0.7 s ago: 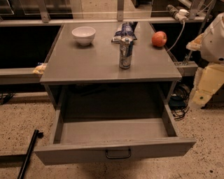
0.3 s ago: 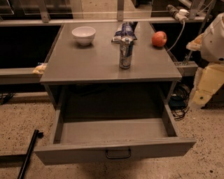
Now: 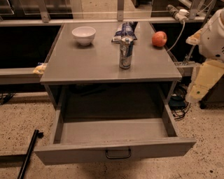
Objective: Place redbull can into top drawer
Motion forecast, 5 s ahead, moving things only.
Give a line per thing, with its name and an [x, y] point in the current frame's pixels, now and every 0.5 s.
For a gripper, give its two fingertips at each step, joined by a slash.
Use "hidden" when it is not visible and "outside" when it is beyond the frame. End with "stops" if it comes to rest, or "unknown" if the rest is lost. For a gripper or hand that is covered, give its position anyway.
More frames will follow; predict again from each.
silver and blue Red Bull can: [126, 53] [126, 53] [126, 53] [126, 53] [126, 53] [126, 53] [125, 53] [124, 53] [134, 57] [150, 62] [155, 73]
robot gripper: [190, 100]/[187, 41] [173, 85]/[172, 33] [159, 74]/[160, 29] [148, 67]/[151, 28] [138, 62]/[144, 29] [129, 59]/[136, 30] [121, 59]/[127, 35] [116, 60]/[120, 41] [124, 61]/[126, 45] [138, 65]/[139, 50] [143, 76]/[143, 60]

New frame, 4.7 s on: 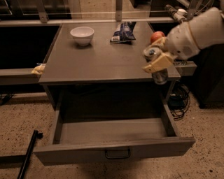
silver and blue Red Bull can: [156, 66] [154, 77] [151, 88] [142, 97] [133, 100] [137, 103] [140, 106] [141, 111] [141, 115] [139, 117] [138, 118]
robot gripper: [144, 69]/[145, 52] [142, 79]/[142, 64] [140, 90]/[139, 75] [131, 99]/[130, 85] [123, 102]/[122, 88] [128, 107]/[125, 93] [133, 112]/[129, 98] [133, 115]/[131, 102] [134, 118]/[132, 105] [133, 120]/[131, 107] [132, 121]/[131, 109]

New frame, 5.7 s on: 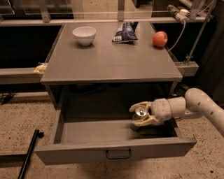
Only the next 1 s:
robot gripper: [132, 122]/[130, 110] [132, 122]/[130, 109] [132, 122]/[129, 105]

